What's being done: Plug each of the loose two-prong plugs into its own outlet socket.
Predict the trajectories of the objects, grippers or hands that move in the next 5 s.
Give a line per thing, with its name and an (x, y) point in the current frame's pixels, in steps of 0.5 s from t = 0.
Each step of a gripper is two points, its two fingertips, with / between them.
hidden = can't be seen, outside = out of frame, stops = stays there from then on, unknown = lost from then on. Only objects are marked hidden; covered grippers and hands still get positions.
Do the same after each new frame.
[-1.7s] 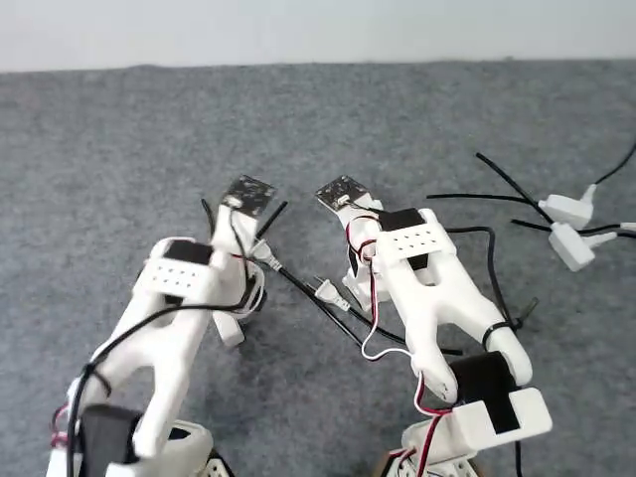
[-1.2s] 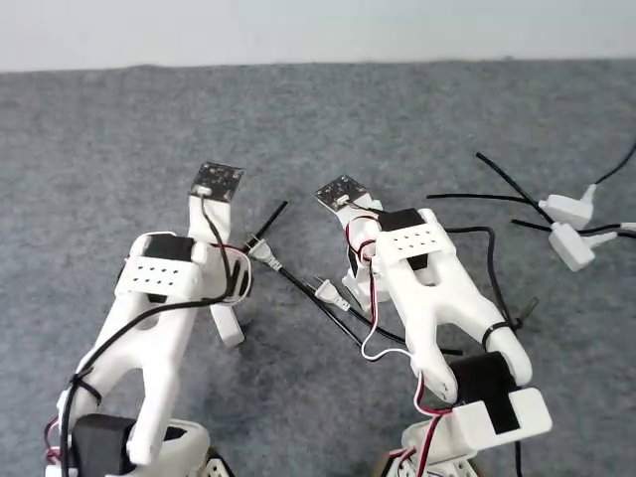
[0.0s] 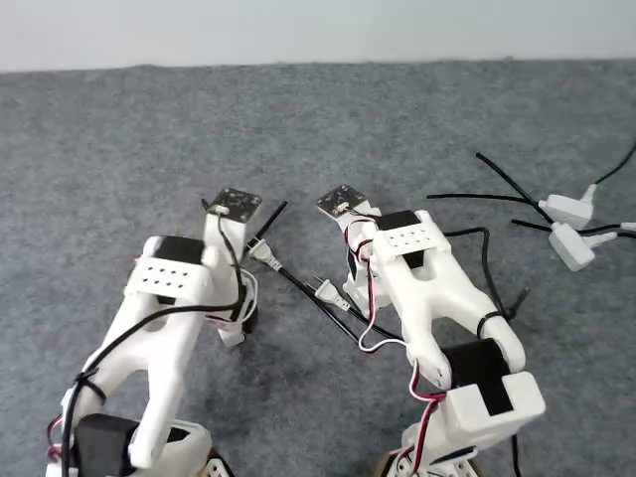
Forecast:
white outlet socket with cord stub: (226, 321) (224, 325) (222, 329) (220, 333) (217, 332) (215, 331) (220, 331) (237, 335) (237, 335) hidden hidden
left gripper: (215, 324)/(248, 332) (209, 325)/(257, 331) (204, 327)/(266, 329) (199, 328)/(275, 328) (198, 329)/(257, 331) (197, 329)/(239, 333) (203, 330)/(237, 335) (219, 332)/(274, 337) (222, 329)/(289, 337) (231, 318)/(281, 326) (240, 307)/(274, 316)

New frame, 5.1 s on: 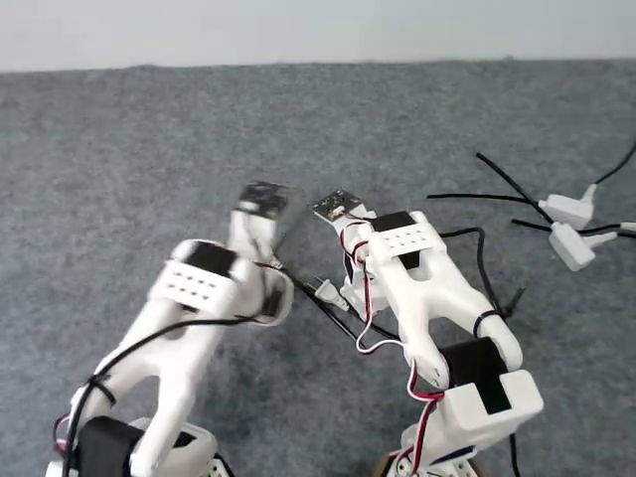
white two-prong plug with cord stub: (265, 256) (265, 256) (265, 256) (265, 256) (265, 256) (265, 256) hidden hidden hidden (251, 262) (253, 262)
left gripper: (241, 305)/(272, 314) (212, 316)/(303, 329) (215, 325)/(309, 343) (195, 285)/(297, 293) (171, 247)/(278, 253) (154, 255)/(253, 258) (127, 255)/(224, 245) (132, 254)/(229, 246) stops
right gripper: (366, 308)/(373, 302) (366, 308)/(373, 302) (366, 308)/(373, 302) (364, 304)/(371, 299) (366, 298)/(375, 292) (356, 305)/(369, 297) (322, 313)/(343, 294) (315, 316)/(339, 291) (316, 313)/(340, 288) stops

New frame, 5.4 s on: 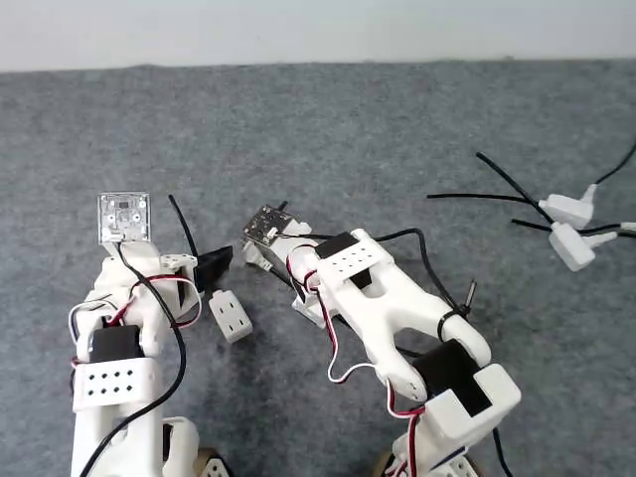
right gripper: (322, 304)/(340, 286) (322, 304)/(338, 288) (322, 304)/(337, 288) (323, 304)/(336, 289) (323, 304)/(335, 289) (322, 304)/(334, 289) (321, 303)/(333, 289) (318, 304)/(331, 290) (312, 306)/(325, 292) (312, 307)/(325, 293) (319, 305)/(332, 291)

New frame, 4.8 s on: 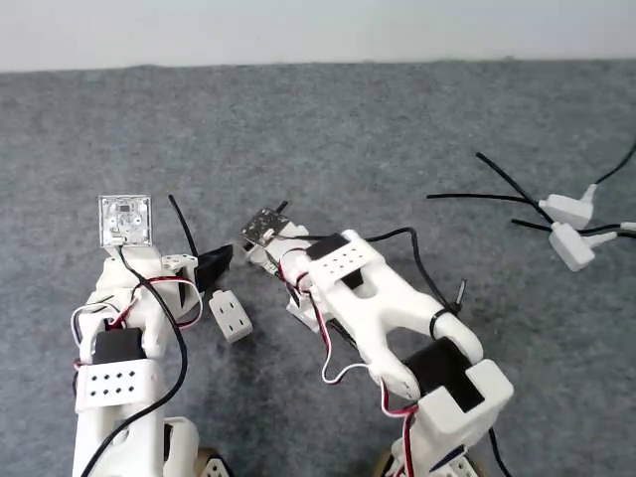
white two-prong plug with cord stub: hidden hidden (348, 282) (334, 269) (323, 247) (321, 242) (316, 247) (316, 250) hidden hidden (302, 281)
left gripper: (137, 253)/(233, 245) (138, 253)/(234, 245) (140, 253)/(236, 245) (146, 248)/(244, 247) (158, 202)/(261, 226) (198, 218)/(302, 268) (219, 221)/(318, 273) (233, 225)/(324, 270) (229, 219)/(321, 260) (234, 223)/(321, 261) (234, 244)/(311, 274)
right gripper: (317, 307)/(330, 293) (322, 302)/(335, 288) (340, 296)/(353, 281) (335, 280)/(348, 265) (324, 260)/(337, 243) (322, 255)/(335, 238) (317, 260)/(330, 243) (317, 262)/(330, 245) (309, 269)/(322, 252) (301, 279)/(314, 262) (303, 293)/(316, 276)

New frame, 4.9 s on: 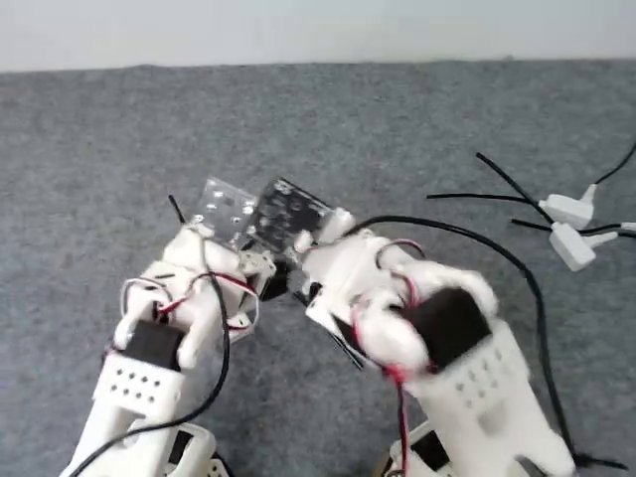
left gripper: (233, 242)/(310, 271) (237, 252)/(314, 284) (168, 252)/(251, 259) (105, 255)/(193, 239) (74, 265)/(162, 240) (75, 266)/(163, 241) (75, 266)/(163, 241) (75, 266)/(163, 241) (75, 266)/(163, 241) (75, 266)/(163, 241) (71, 267)/(158, 240)
right gripper: (302, 292)/(315, 275) (306, 295)/(319, 278) (302, 293)/(314, 277) (284, 293)/(296, 278) (224, 303)/(235, 288) (216, 310)/(227, 296) (218, 311)/(229, 297) (223, 314)/(234, 299) stops

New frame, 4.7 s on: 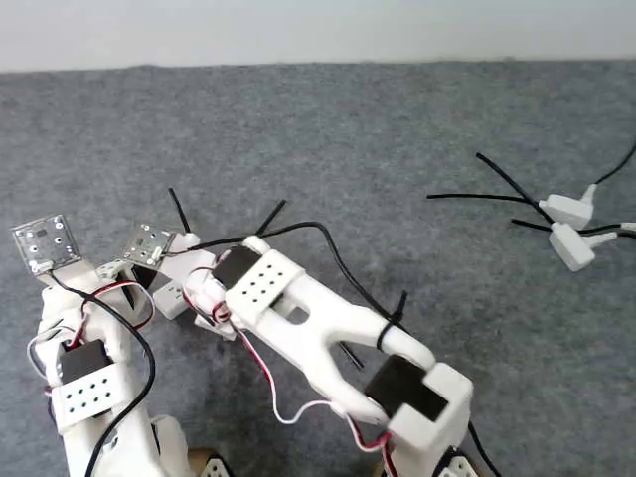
white outlet socket with cord stub: (226, 307) hidden hidden hidden hidden hidden hidden (227, 327) hidden hidden hidden
white outlet socket with cord stub: (181, 293) (180, 294) (179, 294) (178, 294) (178, 294) (178, 294) (174, 298) stops
left gripper: (75, 266)/(163, 241) (68, 268)/(154, 240) (60, 269)/(146, 238) (51, 270)/(135, 236) (41, 270)/(126, 233) (37, 270)/(121, 232) stops
right gripper: (222, 318)/(233, 303) (222, 318)/(233, 303) (223, 318)/(234, 303) (222, 318)/(233, 303) (215, 319)/(226, 305) (213, 324)/(224, 309) (217, 325)/(228, 310) (220, 325)/(231, 310) (246, 290)/(257, 276) (333, 244)/(346, 234) (449, 206)/(463, 204)

